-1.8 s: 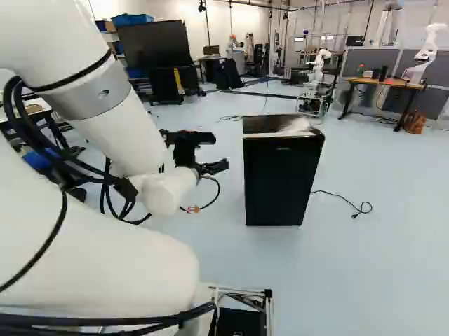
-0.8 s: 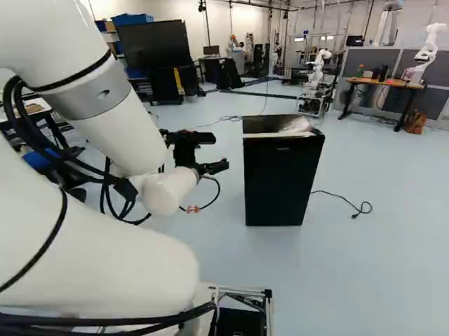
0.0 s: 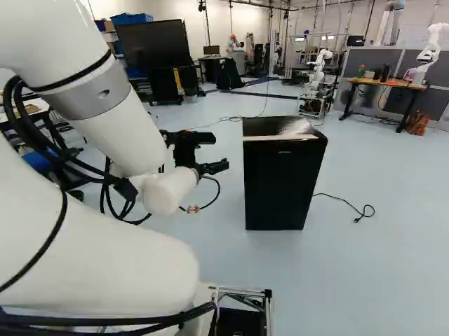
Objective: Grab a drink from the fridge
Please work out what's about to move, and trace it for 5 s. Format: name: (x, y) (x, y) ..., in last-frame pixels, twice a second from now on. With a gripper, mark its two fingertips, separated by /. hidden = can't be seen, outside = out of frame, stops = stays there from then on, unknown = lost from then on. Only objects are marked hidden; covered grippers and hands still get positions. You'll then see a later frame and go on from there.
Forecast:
black mini fridge door: (281, 183) (282, 187) (283, 189) (281, 189) (275, 189) stops
black gripper with orange fingertips: (227, 162)/(191, 154) (227, 162)/(191, 154) (227, 162)/(191, 154) (227, 162)/(191, 154) (227, 162)/(191, 154) (225, 160)/(190, 152) (223, 158)/(188, 150) (223, 160)/(190, 150) (225, 163)/(197, 152) (228, 165)/(205, 153) (226, 163)/(205, 150)

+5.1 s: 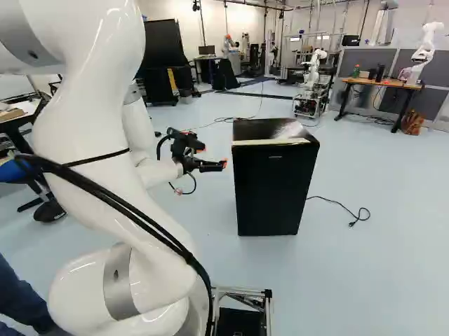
black mini fridge door: (272, 188) (272, 188) (272, 188) (272, 188) (272, 188) (272, 188) (272, 188) (272, 188) (272, 188) (274, 194) (278, 200)
black gripper with orange fingertips: (226, 162)/(204, 149) (229, 160)/(208, 146) (232, 157)/(212, 144) (234, 160)/(216, 146) (237, 163)/(220, 149) (241, 163)/(225, 148) (244, 163)/(229, 148) (246, 164)/(232, 148) (247, 162)/(232, 147) (254, 169)/(239, 152) (262, 180)/(248, 160)

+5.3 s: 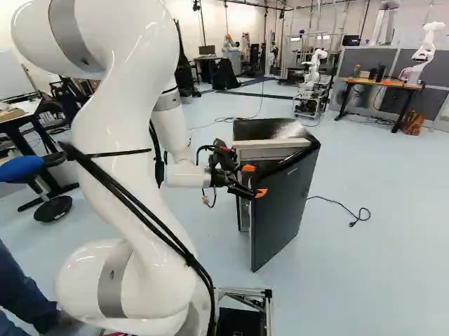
black mini fridge door: (281, 204) (283, 206) (292, 212) (300, 215) (307, 216) stops
black gripper with orange fingertips: (267, 190)/(255, 168) (276, 204)/(266, 176) (286, 216)/(277, 185) (299, 226)/(292, 191) (316, 233)/(311, 195) (325, 239)/(325, 199) (323, 241)/(324, 200) (321, 237)/(322, 195) (311, 232)/(310, 193) (311, 223)/(311, 188) (317, 218)/(320, 185)

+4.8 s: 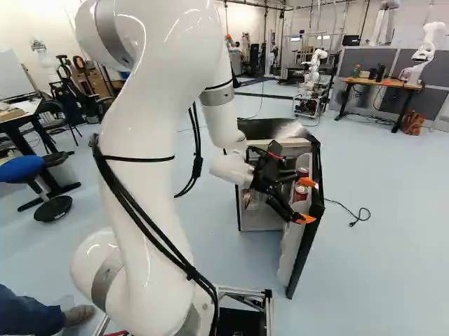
black mini fridge door: (306, 216) (316, 218) (327, 220) (332, 220) (343, 218) (352, 215) (354, 214) stops
black gripper with orange fingertips: (316, 219)/(317, 186) (321, 216)/(324, 183) (329, 209)/(331, 176) (330, 198)/(334, 168) (336, 192)/(342, 163) (343, 188)/(347, 159) (341, 181)/(338, 153) (339, 174)/(328, 148) (334, 165)/(316, 141) (326, 155)/(300, 134) (318, 149)/(287, 131)

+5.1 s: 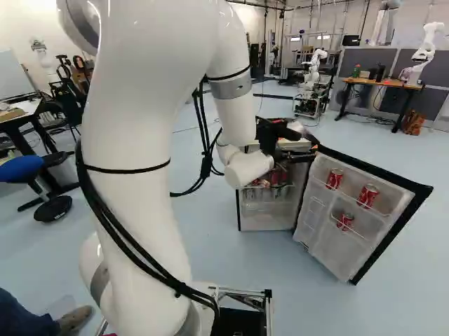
black gripper with orange fingertips: (316, 148)/(284, 130) (309, 149)/(273, 136) (297, 153)/(261, 144) (290, 161)/(255, 155) (288, 168)/(255, 164) (287, 173)/(256, 169) (286, 175)/(257, 172) (285, 177)/(257, 173) stops

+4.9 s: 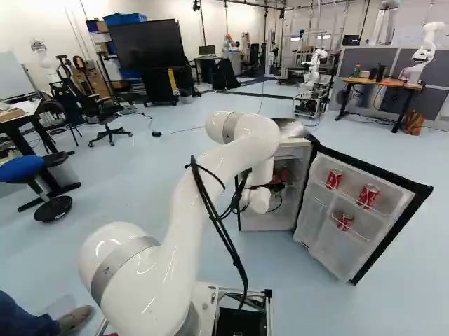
black gripper with orange fingertips: (282, 178)/(258, 175) (282, 177)/(260, 174) (284, 176)/(262, 174) (286, 176)/(265, 174) (282, 176)/(267, 174) (280, 176)/(269, 174) (279, 175)/(269, 173) (279, 173)/(269, 171) (279, 174)/(269, 172) (279, 176)/(269, 175) (279, 178)/(268, 177)

